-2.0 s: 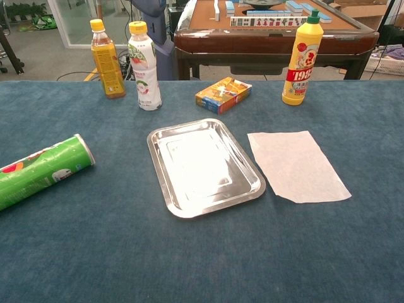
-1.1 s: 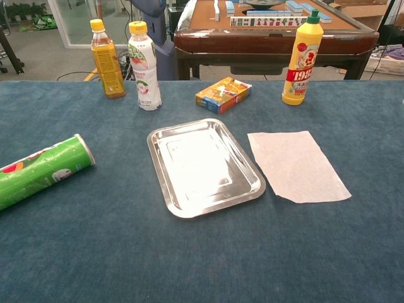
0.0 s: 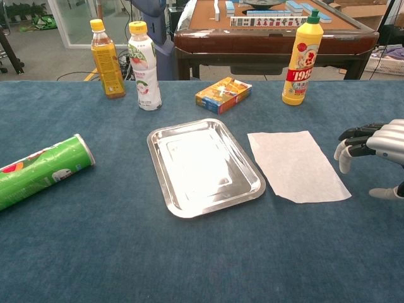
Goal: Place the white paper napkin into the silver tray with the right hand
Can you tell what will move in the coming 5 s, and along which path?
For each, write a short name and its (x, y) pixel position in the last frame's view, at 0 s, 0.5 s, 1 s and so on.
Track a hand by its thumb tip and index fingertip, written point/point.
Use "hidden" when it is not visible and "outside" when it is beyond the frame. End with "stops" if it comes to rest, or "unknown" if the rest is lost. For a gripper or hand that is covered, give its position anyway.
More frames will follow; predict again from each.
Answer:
white paper napkin: (297, 166) (297, 166) (295, 165) (290, 162) (285, 153) (258, 123) (214, 126) (203, 152) (201, 162) (196, 166) (199, 165)
right robot hand: (370, 193)/(345, 172) (356, 194)/(333, 175) (345, 196)/(322, 177) (332, 183)/(325, 176) (323, 153)/(325, 152) (292, 99)/(294, 97) (252, 94)/(253, 92) (245, 133)/(246, 131) (241, 156)/(242, 155) (231, 162)/(232, 161) (239, 160)/(241, 158)

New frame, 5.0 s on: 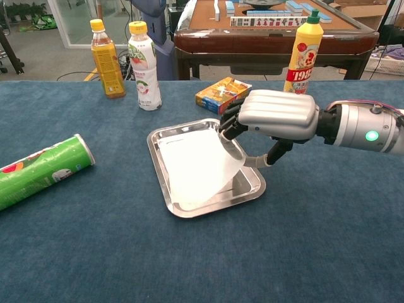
right robot hand: (239, 160)/(241, 158) (251, 164)/(254, 159) (251, 162)/(253, 157) (247, 164)/(242, 155) (247, 165)/(229, 151) (248, 166)/(220, 145) (248, 166)/(217, 143) (251, 158)/(221, 136) (234, 152)/(209, 144) (223, 136)/(201, 155) (211, 151)/(197, 177)

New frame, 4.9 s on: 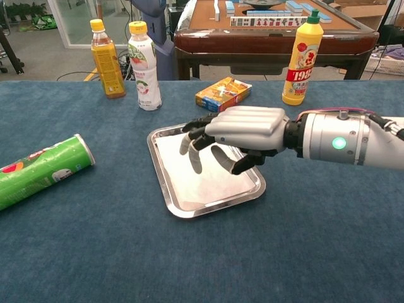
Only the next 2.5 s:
right robot hand: (213, 147)/(199, 173) (203, 168)/(192, 192) (202, 174)/(193, 196) (209, 179)/(199, 196) (220, 168)/(209, 188) (247, 127)/(230, 144)

